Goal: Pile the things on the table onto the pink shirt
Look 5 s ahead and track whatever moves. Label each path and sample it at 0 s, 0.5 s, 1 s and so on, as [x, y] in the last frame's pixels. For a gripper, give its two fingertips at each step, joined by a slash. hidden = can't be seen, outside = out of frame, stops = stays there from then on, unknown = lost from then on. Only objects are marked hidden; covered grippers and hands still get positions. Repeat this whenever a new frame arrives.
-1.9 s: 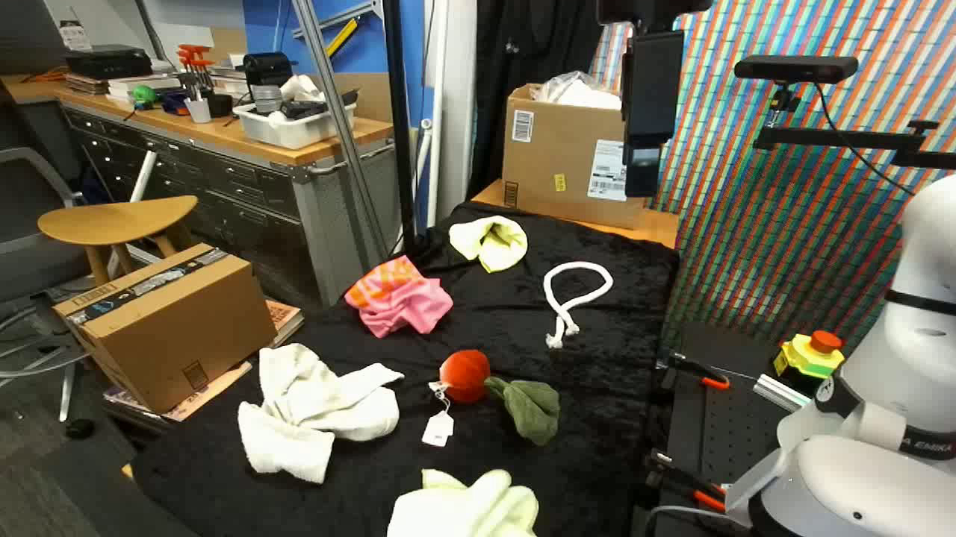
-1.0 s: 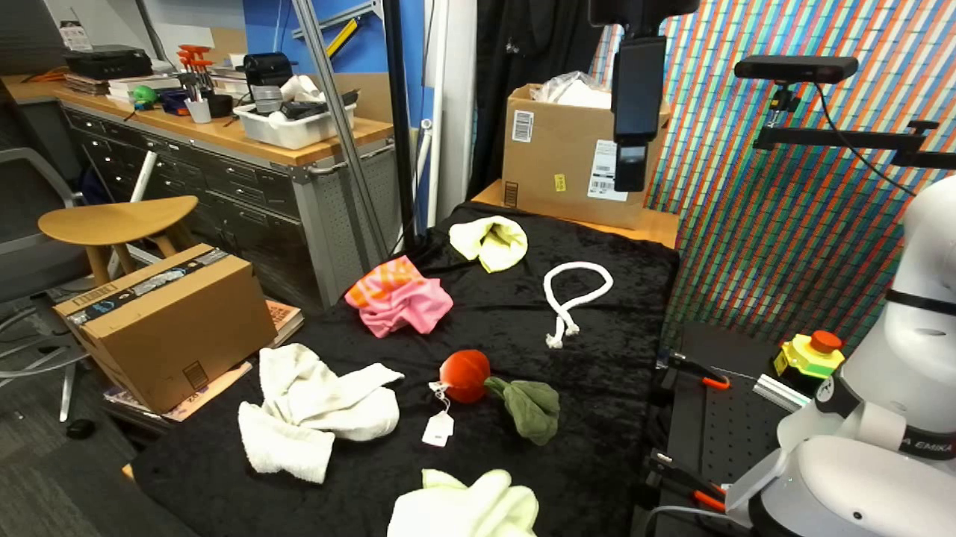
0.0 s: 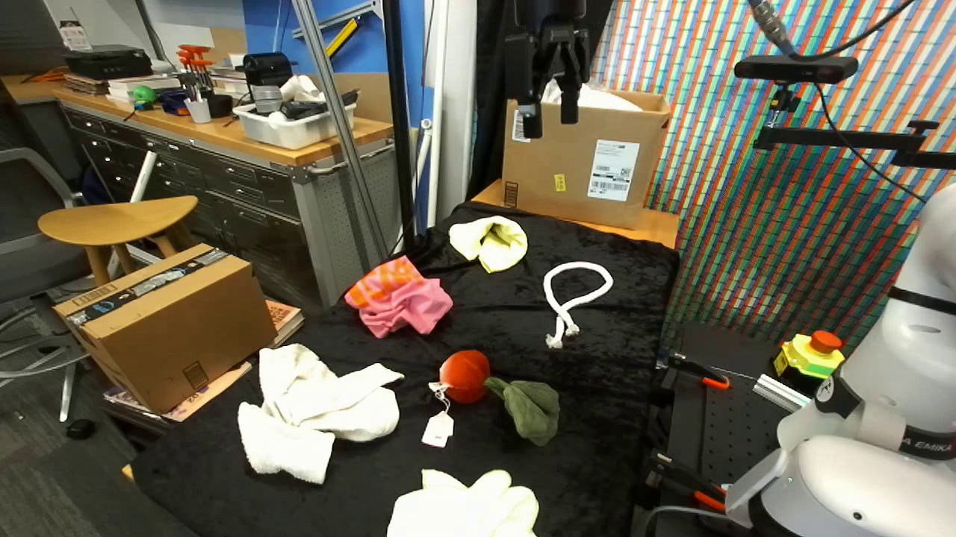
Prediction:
gripper: [568, 122]/[535, 137] [542, 120]/[505, 131] [524, 95]/[484, 102] [518, 88]/[480, 94] [526, 104]/[489, 110] [532, 119]/[495, 124] [544, 117]/[507, 122] [554, 133]/[517, 140] [555, 156]/[518, 163] [559, 183]/[521, 193] [556, 202]/[515, 212]

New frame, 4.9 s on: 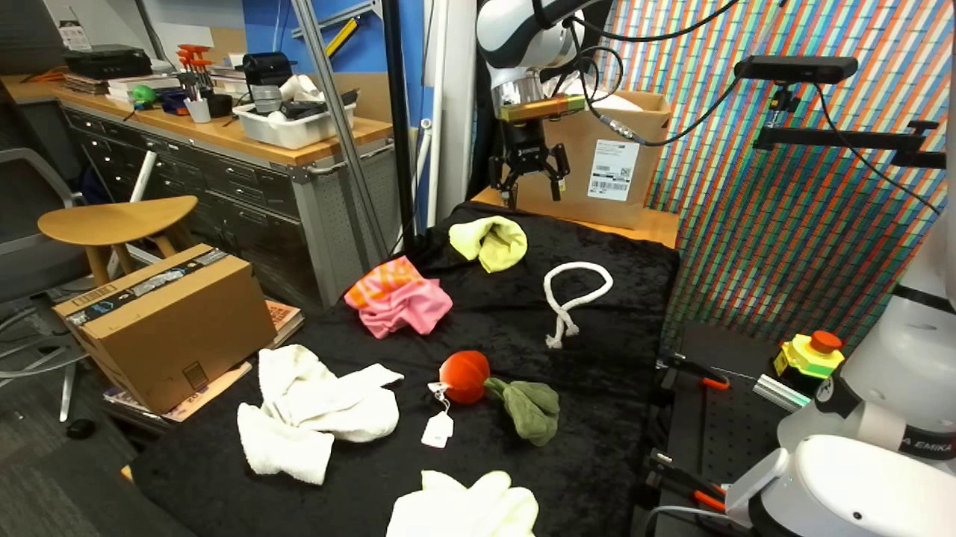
gripper: [557, 200]/[516, 210] [551, 212]/[510, 222] [548, 220]/[508, 230] [541, 224]/[503, 233] [538, 231]/[502, 240] [533, 229]/[498, 238] [530, 227]/[496, 236] [517, 225]/[483, 231] [514, 232]/[491, 236] [506, 237]/[504, 237] [504, 220]/[501, 221]

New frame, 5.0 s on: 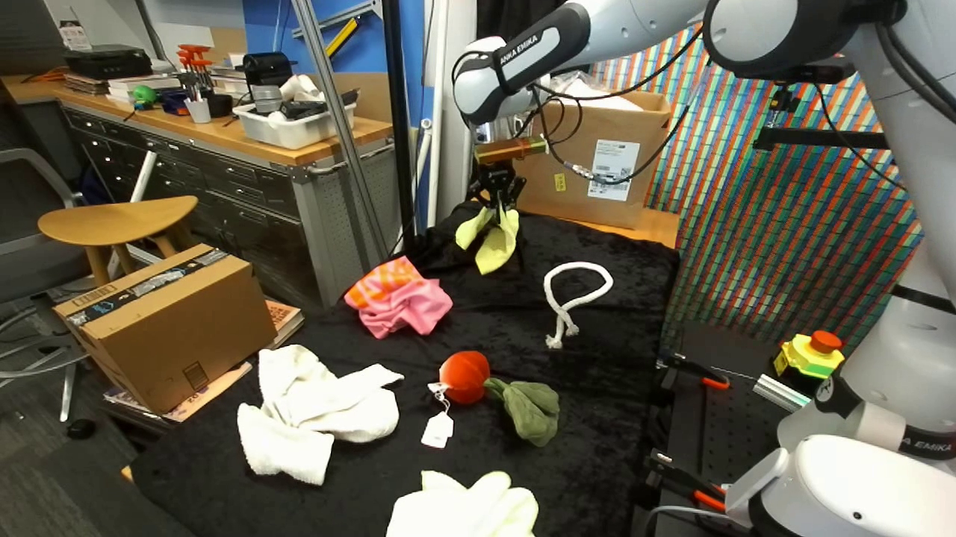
yellow cloth: [490, 239] [494, 217] [498, 196] [490, 186] [458, 197] [434, 221] [424, 249] [419, 252] [412, 252] [417, 281] [450, 304]
gripper: [504, 220]/[501, 221] [520, 187]/[517, 188] [523, 154]/[519, 155] [502, 141]/[498, 143] [471, 151]/[468, 153] [438, 175]/[434, 177] [433, 208]/[429, 210] [429, 212]/[425, 214] [424, 213]/[418, 215] [432, 215]/[413, 221] [458, 208]/[414, 224]

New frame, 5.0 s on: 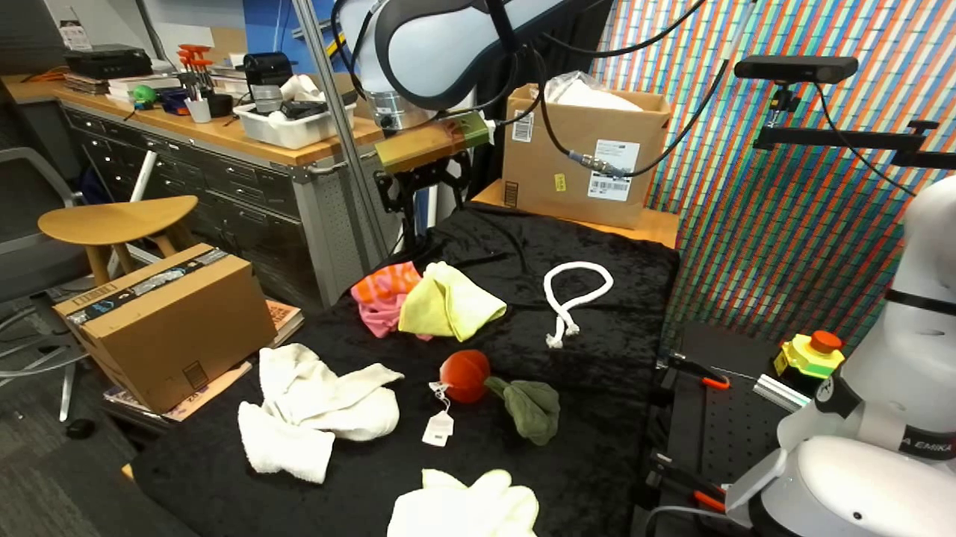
gripper: [458, 208]/[414, 224] [512, 220]/[469, 239] [554, 253]/[508, 269] [570, 290]/[517, 296] [592, 313]/[540, 318] [593, 317]/[543, 318] [594, 321]/[545, 320] [596, 326]/[549, 324] stops

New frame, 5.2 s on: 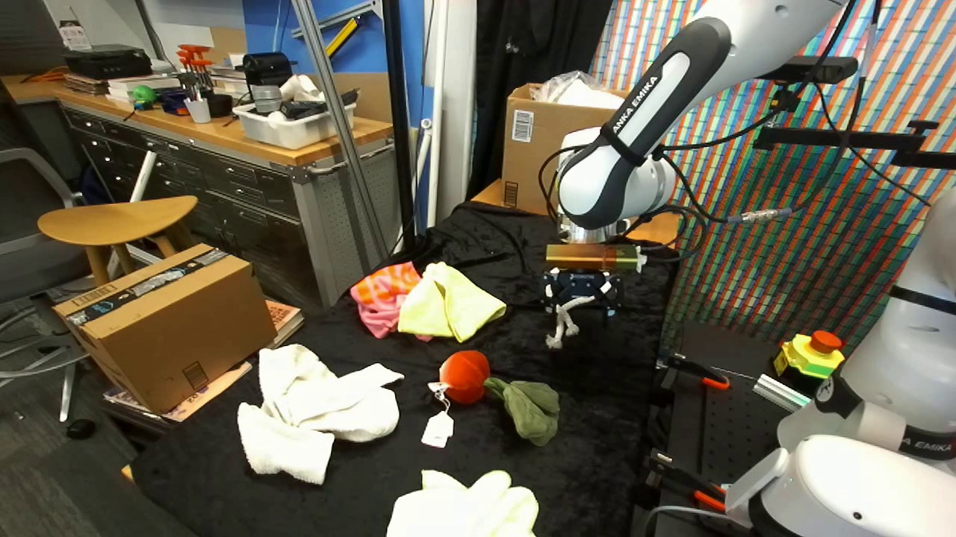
white rope: [574, 300] [574, 301] [574, 303] [575, 304] [576, 300] [571, 298] [557, 293] [541, 289] [518, 288] [506, 298] [508, 313]
gripper: [603, 325]/[557, 324] [602, 324]/[559, 321] [591, 326]/[568, 324] [580, 323]/[573, 323] [583, 310]/[577, 310] [577, 309]/[571, 310] [565, 296]/[559, 298] [560, 284]/[555, 287] [533, 284]/[528, 288] [523, 298]/[514, 305] [536, 297]/[506, 321]

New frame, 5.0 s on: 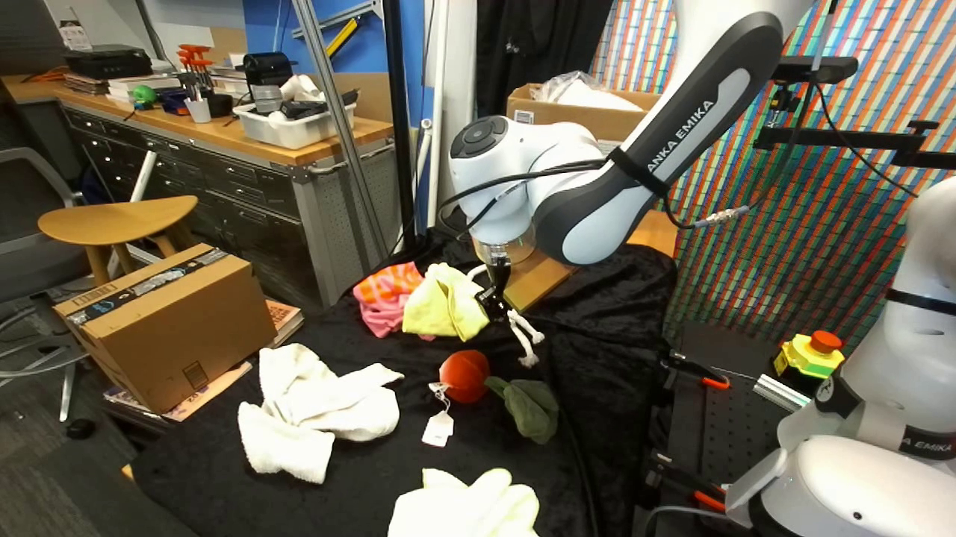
gripper: [536, 297]/[506, 321] [541, 310]/[500, 338] [542, 329]/[497, 360] [524, 333]/[480, 370] [498, 343]/[455, 384] [485, 356]/[443, 397] [476, 350]/[435, 387] [481, 345]/[441, 379] [485, 353]/[450, 383] [476, 367]/[463, 378] [473, 361]/[467, 365]

